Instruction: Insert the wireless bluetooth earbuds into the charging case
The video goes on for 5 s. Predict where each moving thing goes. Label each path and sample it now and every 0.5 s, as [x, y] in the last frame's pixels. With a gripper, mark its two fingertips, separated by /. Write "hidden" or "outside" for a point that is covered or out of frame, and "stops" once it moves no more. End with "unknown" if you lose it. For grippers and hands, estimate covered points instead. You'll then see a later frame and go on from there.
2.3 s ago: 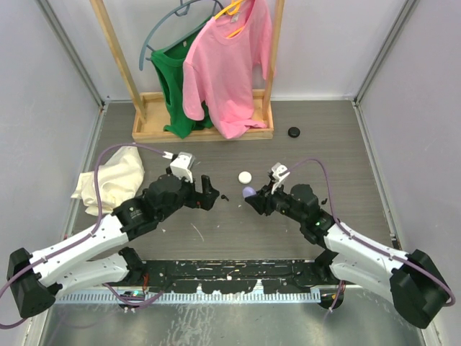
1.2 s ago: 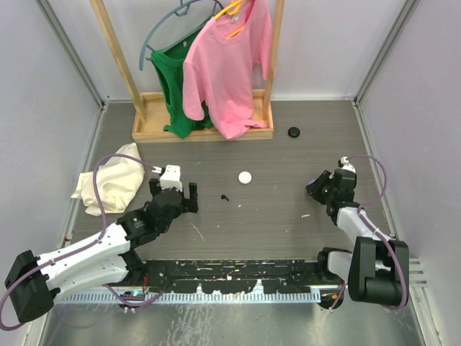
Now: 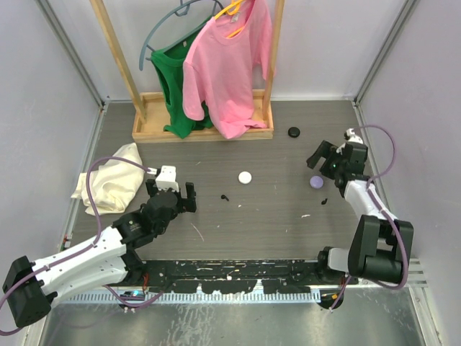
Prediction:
black charging case: [294, 132] [294, 132] [294, 132] [294, 132] [291, 142] [278, 175] [266, 209] [264, 217] stops
robot's right gripper: [308, 161]/[328, 170] [291, 142]/[313, 141] [288, 132]/[303, 127] [287, 132]/[297, 128] [284, 141]/[294, 139] [270, 174]/[282, 172] [261, 208]/[273, 206] [255, 214]/[268, 211] [252, 211]/[268, 205] [255, 220]/[271, 213] [253, 219]/[270, 212]

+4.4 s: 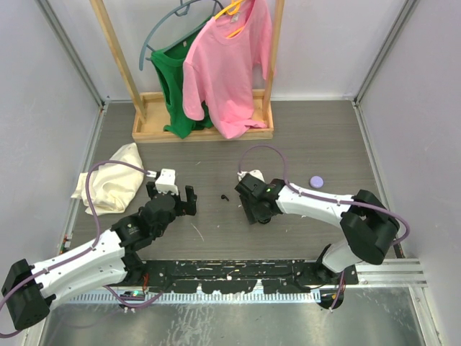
black charging case: [264, 218] [264, 218] [263, 219] [256, 216] [243, 211] [233, 209] [228, 207] [223, 205] [220, 203] stops
robot's left gripper: [170, 192]/[195, 195] [170, 192]/[196, 195] [171, 192]/[197, 195] [177, 192]/[202, 197] [186, 193]/[209, 201] [195, 192]/[212, 198] [204, 199]/[217, 200] [210, 196]/[220, 196] [214, 198]/[220, 197] [217, 198]/[221, 196] [218, 198]/[220, 196]
robot's right gripper: [255, 219]/[270, 213] [254, 220]/[271, 212] [254, 221]/[269, 214] [252, 219]/[264, 213] [237, 211]/[247, 203] [225, 210]/[230, 198] [217, 208]/[219, 194] [216, 211]/[216, 196] stops

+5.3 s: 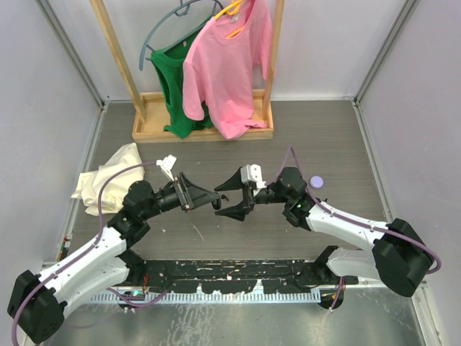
black charging case: [216, 203] [203, 197] [200, 195] [199, 193] [206, 184] [217, 176] [219, 182] [220, 188] [219, 188] [218, 189] [213, 190]
robot's left gripper: [215, 196]/[218, 194] [199, 192]/[203, 188] [194, 190]/[198, 184] [194, 190]/[198, 183] [193, 190]/[199, 183] [196, 187]/[206, 186] [203, 184]/[212, 194] [209, 185]/[215, 196] [210, 185]/[216, 196] [211, 186]/[216, 196] [206, 184]/[214, 197]
robot's right gripper: [215, 212]/[214, 190] [209, 210]/[214, 187] [197, 209]/[208, 191] [194, 196]/[205, 183] [199, 193]/[204, 187] [222, 178]/[226, 173] [229, 185]/[232, 180] [225, 189]/[226, 184] [224, 189]/[226, 184] [221, 191]/[223, 186] [214, 194]/[218, 189]

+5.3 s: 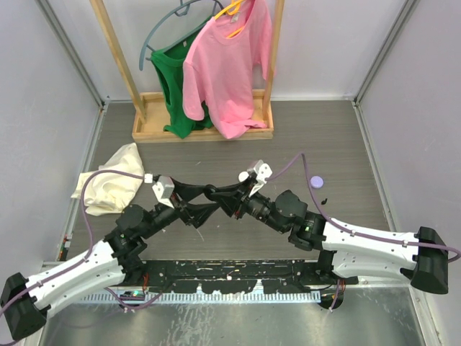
black charging case: [210, 191] [213, 185] [218, 183] [219, 178] [221, 179] [223, 181] [223, 183] [223, 184] [218, 180] [207, 178] [209, 183]
robot's left gripper: [208, 188]/[219, 203] [209, 186]/[222, 202] [213, 185]/[225, 201] [215, 181]/[227, 196] [212, 179]/[225, 193] [217, 180]/[228, 192] [219, 178]/[229, 187] [221, 180]/[226, 185] [217, 183]/[220, 186] [202, 176]/[206, 178] [208, 183]/[211, 186]
robot's right gripper: [212, 192]/[217, 188] [215, 186]/[219, 183] [218, 183]/[223, 182] [218, 177]/[223, 177] [225, 181]/[231, 182] [223, 181]/[229, 183] [222, 182]/[227, 184] [221, 181]/[229, 185] [223, 176]/[240, 180] [233, 173]/[250, 170] [225, 192]/[235, 178]

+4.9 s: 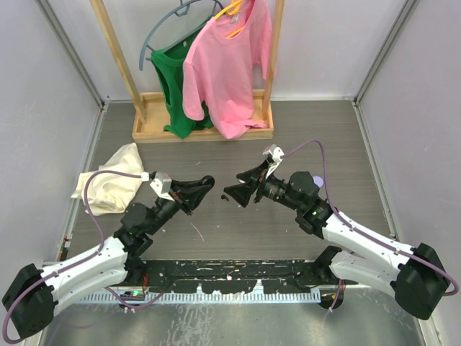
black charging case: [207, 182] [215, 189] [218, 193] [218, 196] [218, 199] [220, 200] [222, 200] [223, 204] [223, 209] [222, 209] [219, 207]
robot's left gripper: [206, 181]/[209, 184] [214, 188]/[215, 190] [217, 192]/[218, 195] [219, 195]/[219, 197] [218, 198]/[219, 202] [218, 199]/[220, 209] [223, 205]/[225, 219] [225, 207]/[227, 219] [227, 208]/[228, 216] [228, 210]/[228, 216] [221, 206]/[222, 212]
robot's right gripper: [225, 188]/[237, 175] [223, 203]/[228, 187] [223, 204]/[223, 192] [221, 203]/[221, 193] [222, 205]/[221, 198] [223, 204]/[223, 198] [227, 203]/[227, 197] [229, 211]/[228, 205] [228, 213]/[228, 207] [228, 215]/[228, 205] [228, 219]/[229, 201]

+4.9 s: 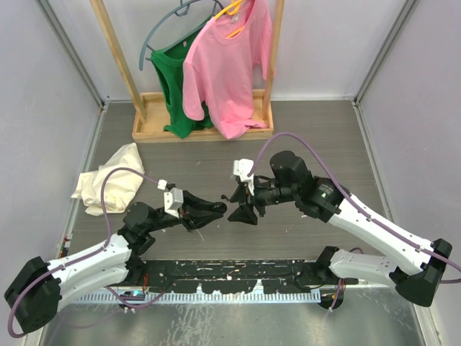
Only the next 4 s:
black charging case: [220, 208] [216, 207] [215, 209] [216, 209] [214, 206] [209, 197] [200, 188] [187, 181] [187, 181]
robot's left gripper: [221, 206]/[222, 213] [219, 206]/[220, 212] [218, 207]/[220, 213] [219, 208]/[220, 215] [220, 212]/[221, 218] [216, 202]/[218, 207] [198, 187]/[202, 190] [189, 183]/[194, 186] [188, 183]/[193, 186]
robot's right gripper: [228, 218]/[230, 201] [219, 214]/[222, 195] [216, 212]/[218, 194] [217, 209]/[221, 191] [218, 203]/[223, 185] [220, 193]/[230, 175] [225, 190]/[238, 179] [218, 193]/[230, 184] [217, 194]/[227, 188]

